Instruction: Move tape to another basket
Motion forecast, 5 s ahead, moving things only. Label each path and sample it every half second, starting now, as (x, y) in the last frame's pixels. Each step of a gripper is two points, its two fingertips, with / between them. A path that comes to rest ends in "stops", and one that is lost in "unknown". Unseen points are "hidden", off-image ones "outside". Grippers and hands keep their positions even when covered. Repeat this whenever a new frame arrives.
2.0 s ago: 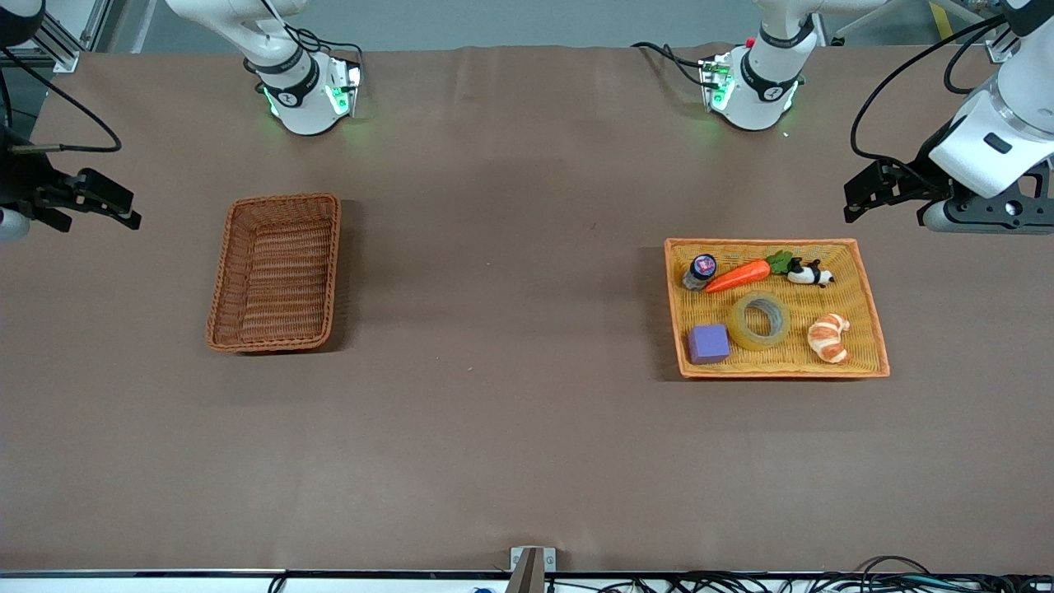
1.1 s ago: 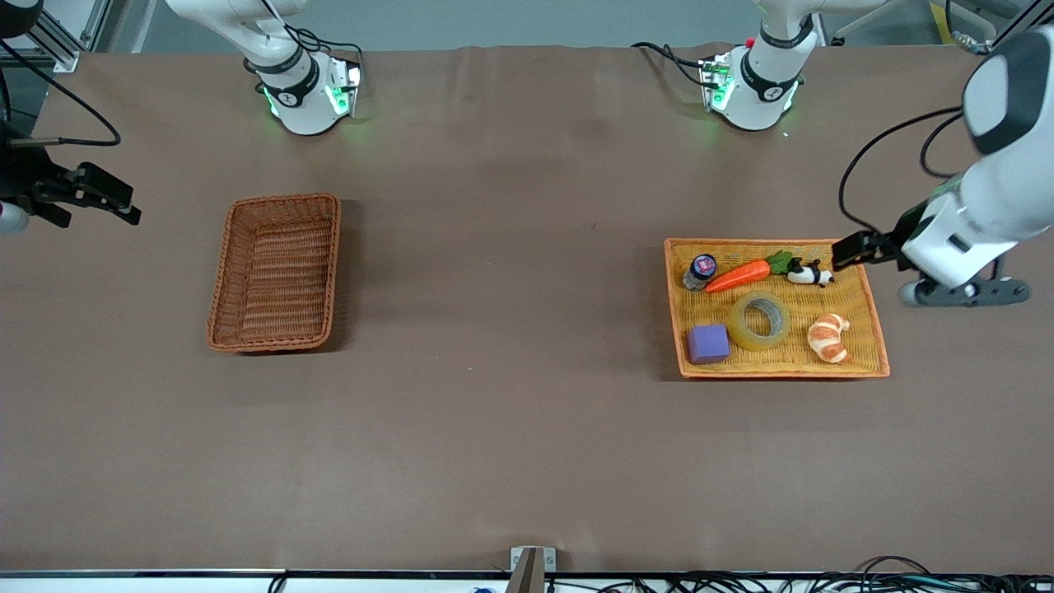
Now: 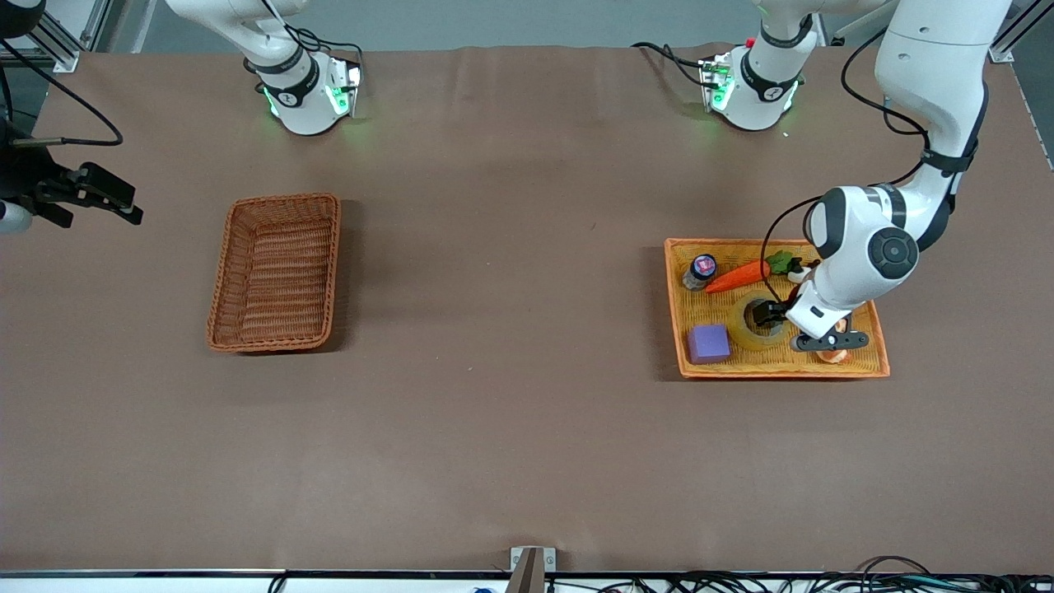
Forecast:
yellow tape roll: (759, 321) (764, 323) (758, 321) (683, 301) (558, 276) (488, 276) (469, 283) stops
robot's left gripper: (760, 322)/(801, 320) (775, 325)/(786, 325) (794, 321)/(804, 320) (706, 309)/(718, 310) (578, 282)/(589, 283) (501, 276)/(511, 278) (484, 288)/(493, 290) (471, 289)/(497, 293) (516, 304)/(563, 301) (628, 311)/(684, 304) (736, 309)/(798, 306)
robot's right gripper: (74, 222)/(138, 219) (74, 222)/(138, 219) (74, 222)/(138, 219) (73, 222)/(138, 219) (71, 222)/(135, 220) (69, 222)/(133, 220) (69, 223)/(133, 221) (79, 228)/(143, 225) (145, 248)/(207, 240) (334, 266)/(386, 259) (424, 269)/(468, 268)

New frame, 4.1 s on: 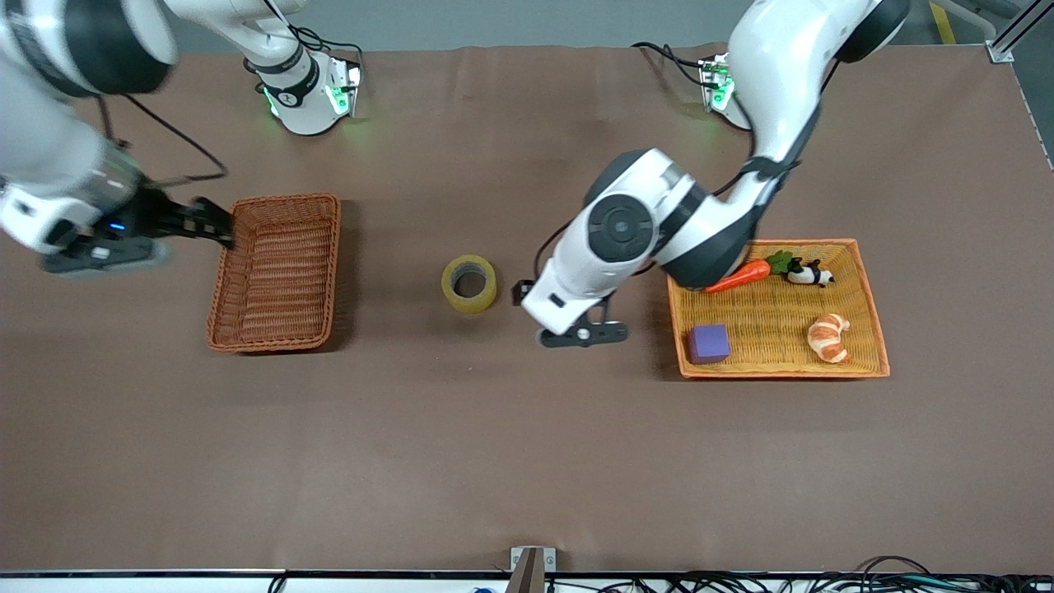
yellow tape roll: (469, 283) (469, 283) (469, 283) (469, 283) (468, 284) (461, 288) (362, 293) (275, 286) (279, 276) stops
robot's left gripper: (527, 302)/(577, 299) (643, 312)/(700, 306) (752, 307)/(815, 304) (852, 267)/(919, 269) (858, 228)/(925, 230) (847, 221)/(913, 224) (838, 223)/(904, 226) (840, 224)/(906, 226) (843, 227)/(908, 229) (853, 231)/(918, 232) (852, 231)/(917, 232)
robot's right gripper: (168, 254)/(228, 245) (354, 263)/(405, 257) (427, 271)/(471, 270) (429, 278)/(471, 277) (430, 285)/(459, 286) (435, 289)/(445, 290) (310, 306)/(322, 306) (245, 290)/(257, 289) (249, 278)/(259, 277) (238, 279)/(265, 278) (191, 304)/(242, 303)

